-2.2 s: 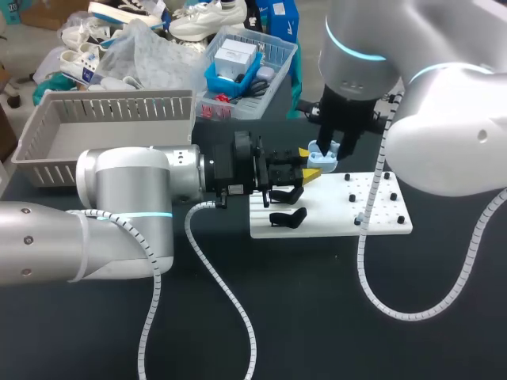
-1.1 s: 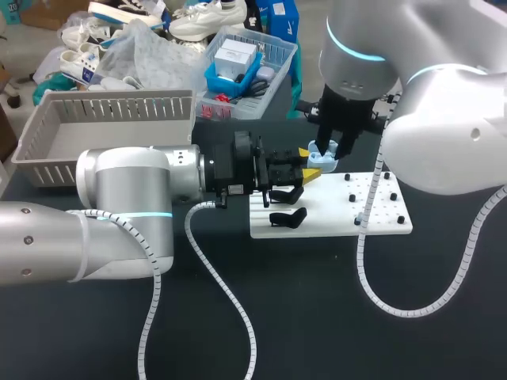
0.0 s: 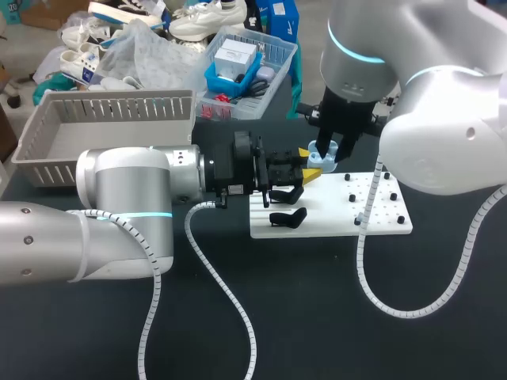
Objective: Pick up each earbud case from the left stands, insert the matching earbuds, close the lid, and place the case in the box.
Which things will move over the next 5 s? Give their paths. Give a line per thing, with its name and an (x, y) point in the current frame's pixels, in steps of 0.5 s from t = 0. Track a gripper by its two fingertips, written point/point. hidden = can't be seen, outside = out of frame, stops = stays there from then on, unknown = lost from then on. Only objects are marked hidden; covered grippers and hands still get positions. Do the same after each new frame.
robot's right gripper: (329, 156)/(337, 159) (328, 158)/(335, 161) (324, 157)/(337, 161) (328, 164)/(341, 167) (362, 201)/(376, 203) (369, 215)/(381, 218) (361, 222)/(371, 225) (359, 222)/(373, 227) (360, 222)/(373, 227) (359, 223)/(369, 227) (359, 221)/(366, 223)

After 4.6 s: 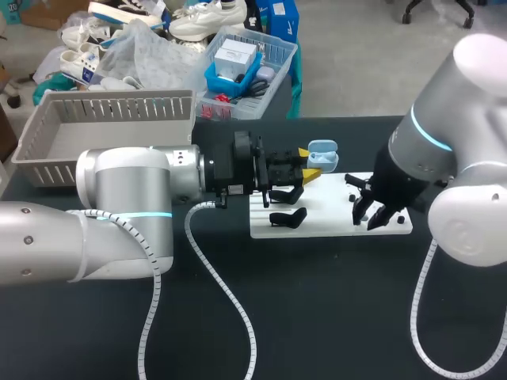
light blue earbud: (362, 218) (362, 218) (363, 215) (366, 211) (370, 201) (370, 194) hidden hidden (332, 154) (326, 156) (323, 156)
robot's right gripper: (359, 223)/(369, 227) (359, 221)/(366, 223) (358, 218)/(364, 220) (363, 214)/(371, 216) (367, 204)/(375, 205) (366, 187)/(374, 186) (355, 157)/(362, 156) (338, 148)/(345, 146) (331, 152)/(338, 151) (324, 153)/(331, 151) (324, 154)/(331, 152)

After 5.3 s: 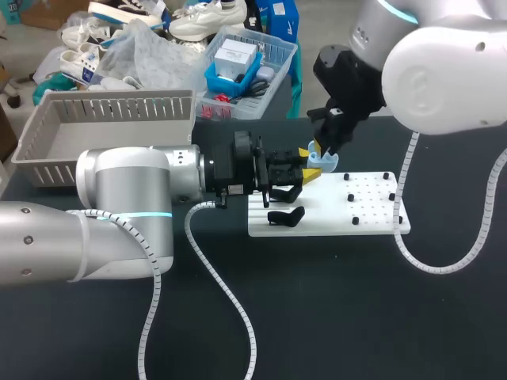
robot's right gripper: (323, 153)/(329, 152) (318, 153)/(325, 151) (316, 155)/(323, 154) (315, 156)/(322, 154) (315, 157)/(322, 155) (314, 158)/(322, 155) (314, 158)/(323, 155) (315, 156)/(324, 154) (319, 144)/(328, 141) (328, 127)/(338, 125) (325, 135)/(335, 134)

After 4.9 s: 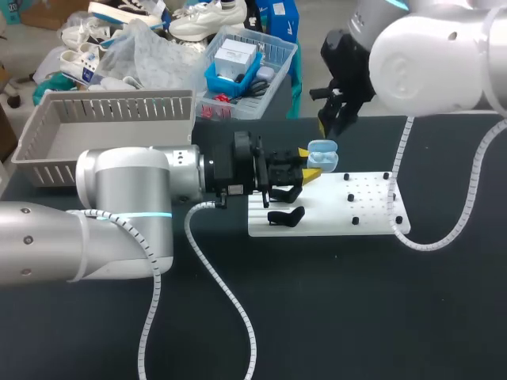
light blue earbud case: (323, 158) (323, 158) (323, 158) (323, 160) (322, 161) (322, 161) (318, 159) (295, 151) (256, 139) (214, 131) (188, 127)
robot's left gripper: (318, 160)/(320, 171) (318, 160)/(320, 171) (318, 160)/(320, 171) (318, 160)/(320, 171) (318, 160)/(320, 171) (318, 160)/(320, 171) (318, 160)/(320, 171) (298, 152)/(300, 163) (248, 135)/(251, 146) (209, 127)/(214, 137) (182, 125)/(188, 134)
robot's right gripper: (327, 133)/(336, 132) (320, 140)/(333, 138) (321, 142)/(334, 139) (324, 141)/(337, 138) (332, 134)/(346, 129) (341, 146)/(355, 142) (352, 169)/(364, 165) (361, 178)/(372, 175) (361, 184)/(372, 180) (363, 186)/(375, 183) (359, 185)/(371, 182)

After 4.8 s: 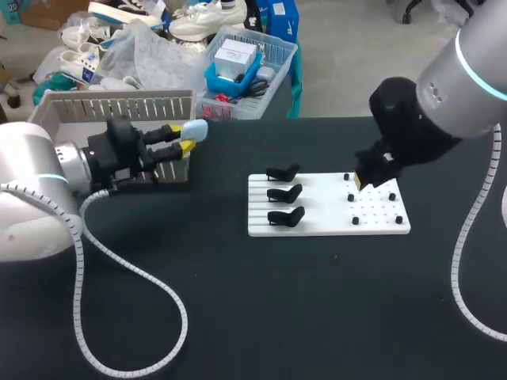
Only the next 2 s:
light blue earbud case: (194, 131) (179, 121) (158, 123) (155, 128) (158, 142)
robot's left gripper: (188, 132)/(193, 141) (172, 123)/(178, 131) (151, 127)/(158, 134) (148, 131)/(154, 138) (144, 120)/(156, 131)
robot's right gripper: (361, 185)/(373, 183) (359, 187)/(371, 185) (357, 190)/(369, 188) (351, 191)/(363, 190) (343, 187)/(354, 185)

